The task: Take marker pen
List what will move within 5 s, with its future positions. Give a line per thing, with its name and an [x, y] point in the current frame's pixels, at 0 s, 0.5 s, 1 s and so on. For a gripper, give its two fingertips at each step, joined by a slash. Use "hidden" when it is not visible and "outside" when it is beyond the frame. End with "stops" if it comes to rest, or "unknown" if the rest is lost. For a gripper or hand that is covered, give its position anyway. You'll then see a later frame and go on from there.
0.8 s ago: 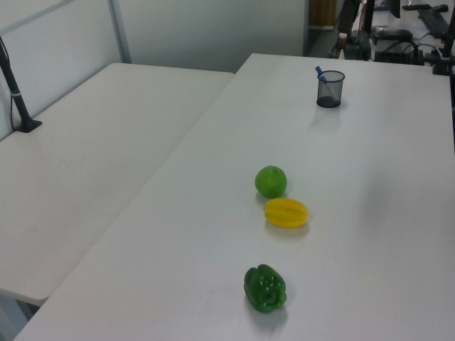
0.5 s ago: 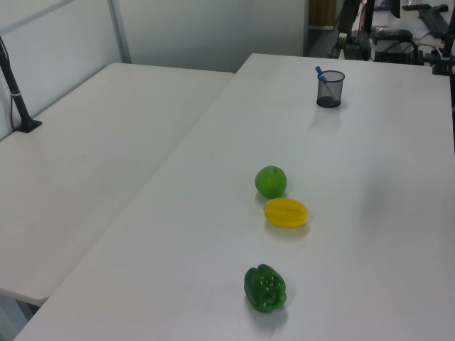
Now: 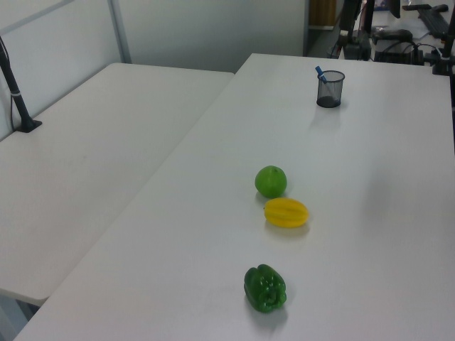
blue and white marker pen: [327, 85] [327, 85] [327, 85] [327, 85] [327, 85] [327, 85] [327, 85] [327, 86] [327, 81] [327, 61] [336, 45]
black robot gripper: [342, 45]/[350, 33] [344, 30]/[353, 20] [335, 27]/[347, 17] [322, 41]/[336, 30] [315, 59]/[330, 48] [310, 72]/[324, 62] [311, 75]/[320, 66] [313, 74]/[317, 69] [312, 68]/[316, 64] [316, 45]/[320, 41] [322, 26]/[326, 23]

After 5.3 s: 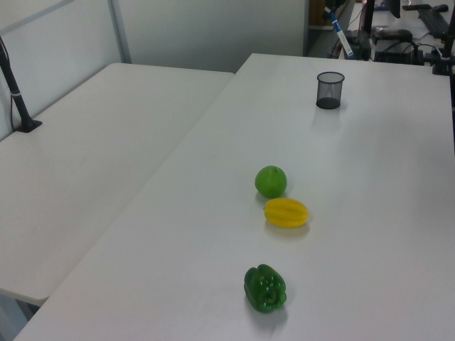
blue and white marker pen: [342, 35] [341, 46] [336, 79] [335, 123] [336, 155] [338, 169] [339, 175] stops
black robot gripper: [326, 15]/[331, 12] [322, 26]/[327, 23] [313, 62]/[319, 58] [310, 109]/[316, 104] [310, 142]/[316, 137] [310, 160]/[316, 155] [311, 166]/[317, 157] [309, 157]/[317, 145] [314, 122]/[325, 107] [337, 75]/[350, 61] [358, 48]/[370, 36]

